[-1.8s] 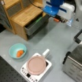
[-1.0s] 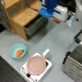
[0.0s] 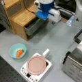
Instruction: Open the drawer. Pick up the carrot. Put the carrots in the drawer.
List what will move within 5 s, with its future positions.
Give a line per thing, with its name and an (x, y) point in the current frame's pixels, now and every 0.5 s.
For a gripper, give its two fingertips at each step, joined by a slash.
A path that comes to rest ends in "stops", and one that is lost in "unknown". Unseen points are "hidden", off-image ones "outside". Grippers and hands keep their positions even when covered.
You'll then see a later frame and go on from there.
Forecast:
gray fabric drawer: (35, 22) (35, 22) (35, 22) (35, 22) (35, 22) (35, 22) (35, 22) (36, 22) (37, 23) (37, 23) (39, 24)
gripper: (44, 19)/(52, 23) (44, 18)/(52, 22) (43, 17)/(51, 21) (41, 17)/(49, 21) (40, 17)/(48, 21) (40, 19)/(48, 23) (40, 20)/(48, 24) (41, 21)/(49, 25) (44, 23)/(52, 27) (44, 23)/(52, 26) (46, 22)/(55, 26)

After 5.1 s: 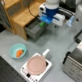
gray fabric drawer: (40, 24) (40, 24) (40, 24) (40, 25) (41, 25) stops
gripper: (47, 23)/(55, 27) (47, 23)/(56, 27) (47, 23)/(56, 28) (47, 24)/(56, 28) (48, 25)/(57, 29) (49, 25)/(57, 29) (48, 25)/(57, 29) (47, 24)/(56, 29) (46, 24)/(55, 28) (44, 23)/(53, 28) (37, 27)/(46, 32)

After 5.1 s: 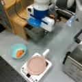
gripper: (35, 27)/(44, 32) (30, 28)/(38, 34) (27, 30)/(35, 36) (24, 32)/(32, 38) (22, 34)/(30, 40) (20, 37)/(28, 43) (17, 39)/(25, 45) (15, 42)/(23, 47) (13, 44)/(21, 50) (12, 45)/(20, 50) (13, 46)/(20, 52)

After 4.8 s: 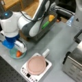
gripper: (13, 46)/(20, 51) (13, 47)/(20, 52) (13, 48)/(21, 53) (13, 49)/(21, 54) (13, 50)/(21, 55) stops

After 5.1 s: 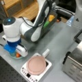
orange toy carrot: (20, 53) (20, 53) (20, 53) (20, 53) (20, 53) (20, 53) (19, 54) (19, 54) (18, 53) (18, 50) (18, 48)
gripper: (14, 50)/(21, 55) (14, 50)/(21, 55) (14, 50)/(21, 55) (14, 50)/(21, 55) (14, 50)/(21, 55) (14, 50)/(21, 55) (14, 50)/(21, 55) (17, 51)/(20, 54) (17, 51)/(20, 54) (17, 48)/(20, 50) (17, 46)/(20, 48)

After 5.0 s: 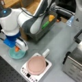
orange toy carrot: (18, 48) (19, 46) (20, 44) (21, 43) (24, 43) (27, 43) (29, 44) (30, 43) (29, 40) (28, 38) (28, 37)
gripper: (17, 46)/(20, 48) (17, 44)/(21, 46) (18, 43)/(22, 45) (19, 42)/(23, 43) (22, 41)/(27, 42) (24, 41)/(29, 42) (27, 42)/(32, 43) (27, 42)/(33, 41) (25, 39)/(30, 38) (25, 37)/(31, 36) (24, 36)/(29, 34)

